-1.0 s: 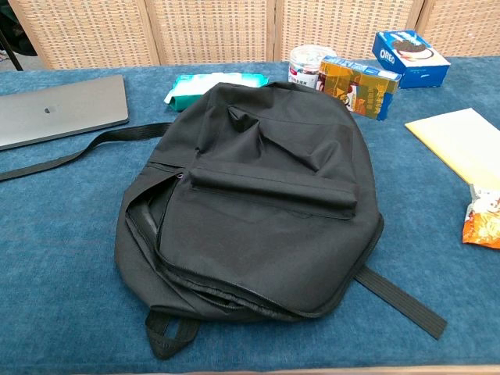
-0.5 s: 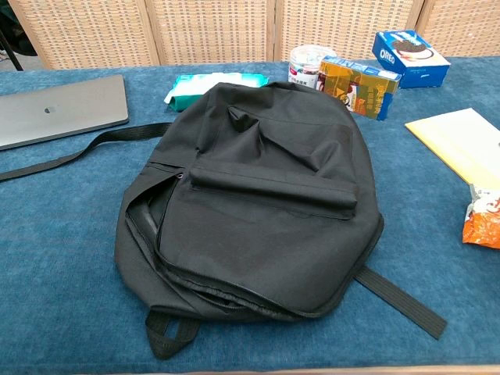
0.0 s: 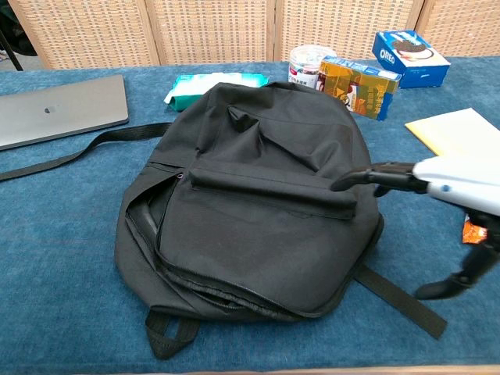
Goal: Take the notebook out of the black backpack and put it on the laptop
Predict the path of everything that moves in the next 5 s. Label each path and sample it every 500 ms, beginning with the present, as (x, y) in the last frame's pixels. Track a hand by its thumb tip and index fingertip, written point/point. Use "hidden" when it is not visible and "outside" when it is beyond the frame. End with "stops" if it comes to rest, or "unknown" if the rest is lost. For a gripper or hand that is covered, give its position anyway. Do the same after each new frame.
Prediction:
black backpack: (250, 206) (250, 206) (250, 206) (250, 205) (249, 204) (248, 201) (247, 196) (247, 197) (247, 198) (247, 195) (249, 193)
left robot hand: outside outside outside outside outside outside (31, 227)/(84, 134) (138, 257)/(194, 179) (196, 268)/(252, 197) (243, 266)/(296, 203) (265, 253)/(309, 201)
right robot hand: (416, 295)/(332, 188) (299, 314)/(220, 207) (254, 311)/(179, 220) (240, 283)/(194, 234) (235, 228)/(228, 210) (243, 142)/(243, 125) (262, 99)/(263, 83) (263, 102)/(265, 86) (259, 102)/(261, 86) (262, 93)/(264, 77) (265, 87)/(267, 71)

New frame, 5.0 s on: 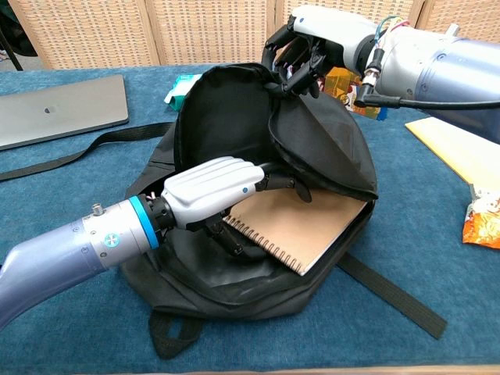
black backpack: (249, 193) (256, 187) (258, 185) (257, 183) (256, 181) (256, 181) (256, 183) (256, 186) (257, 191) (259, 194) (260, 195)
tan spiral notebook: (282, 199) (293, 186) (294, 180) (290, 177) (280, 173) (268, 170) (244, 139) (197, 68) (91, 47) (34, 97) (67, 129)
left robot hand: (265, 253)/(309, 201) (277, 228)/(314, 203) (276, 215)/(312, 198) (272, 203)/(303, 192) (265, 182)/(288, 175) (249, 157)/(271, 142) (240, 141)/(263, 121) outside outside outside outside
right robot hand: (265, 87)/(267, 71) (269, 81)/(270, 65) (273, 76)/(275, 60) (276, 70)/(278, 54) (282, 64)/(285, 49) (298, 68)/(301, 52) (305, 78)/(309, 61) (312, 89)/(317, 70) (314, 110)/(319, 86) (315, 127)/(318, 100) (319, 145)/(312, 108)

